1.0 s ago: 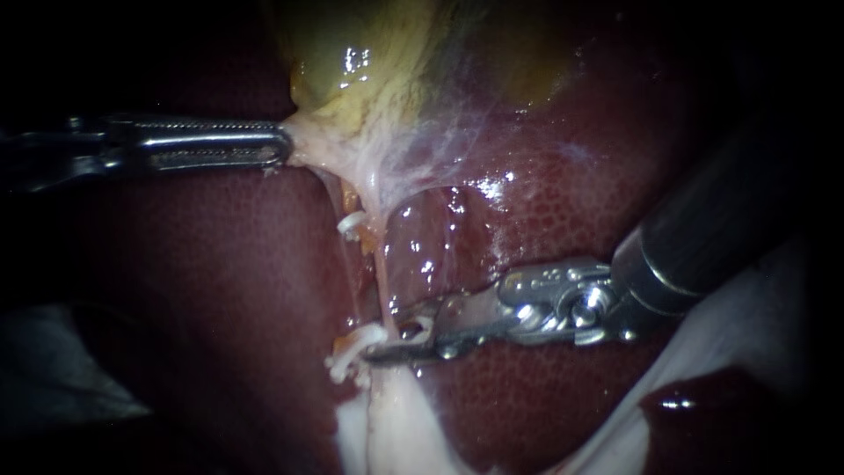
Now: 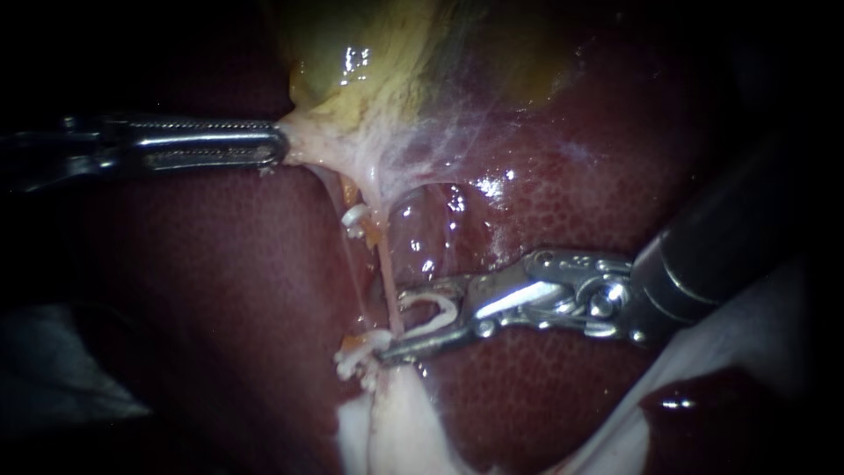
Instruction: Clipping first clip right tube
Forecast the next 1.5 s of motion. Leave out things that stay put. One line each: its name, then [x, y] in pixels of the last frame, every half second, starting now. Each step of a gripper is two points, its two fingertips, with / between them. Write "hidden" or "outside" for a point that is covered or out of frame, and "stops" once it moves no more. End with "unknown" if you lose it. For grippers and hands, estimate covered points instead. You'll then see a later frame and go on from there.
white surgical clip: [421, 318] [390, 339] [372, 342] [377, 348]
right gripper: [392, 294]/[377, 359] [350, 319]/[343, 379] [326, 323]/[328, 381] [328, 332]/[332, 391]

